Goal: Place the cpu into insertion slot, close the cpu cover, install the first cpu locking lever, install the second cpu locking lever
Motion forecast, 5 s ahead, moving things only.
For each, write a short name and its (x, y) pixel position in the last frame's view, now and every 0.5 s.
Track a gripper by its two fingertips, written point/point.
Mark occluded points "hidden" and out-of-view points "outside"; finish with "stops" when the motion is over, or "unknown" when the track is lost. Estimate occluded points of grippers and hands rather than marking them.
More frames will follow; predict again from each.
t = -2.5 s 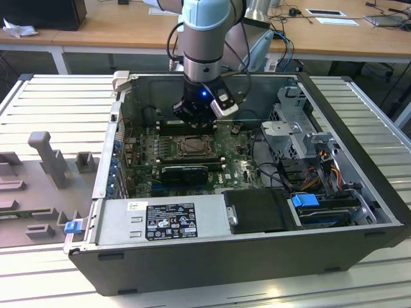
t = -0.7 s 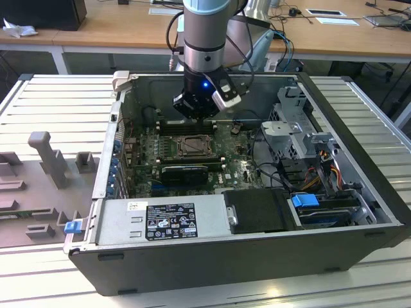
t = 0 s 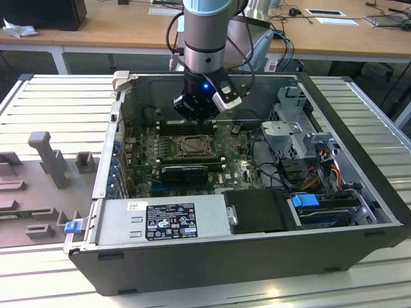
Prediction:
gripper: (200, 131)/(199, 131) (200, 132)/(200, 132) (200, 126)/(200, 126) (201, 125)/(200, 125) (201, 129)/(201, 129) (202, 135)/(201, 135) (202, 141)/(201, 141) (202, 146)/(201, 146) (200, 147)/(199, 147) (193, 148)/(192, 148) (187, 150)/(186, 150)

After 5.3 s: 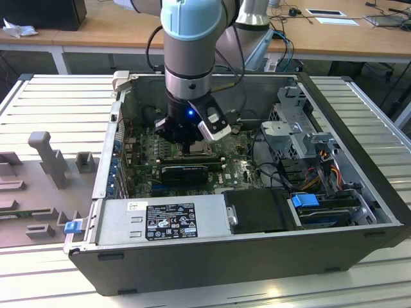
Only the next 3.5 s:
gripper: (186, 152)/(186, 152) (183, 153)/(183, 153) (181, 153)/(181, 153) (179, 155)/(179, 155) stops

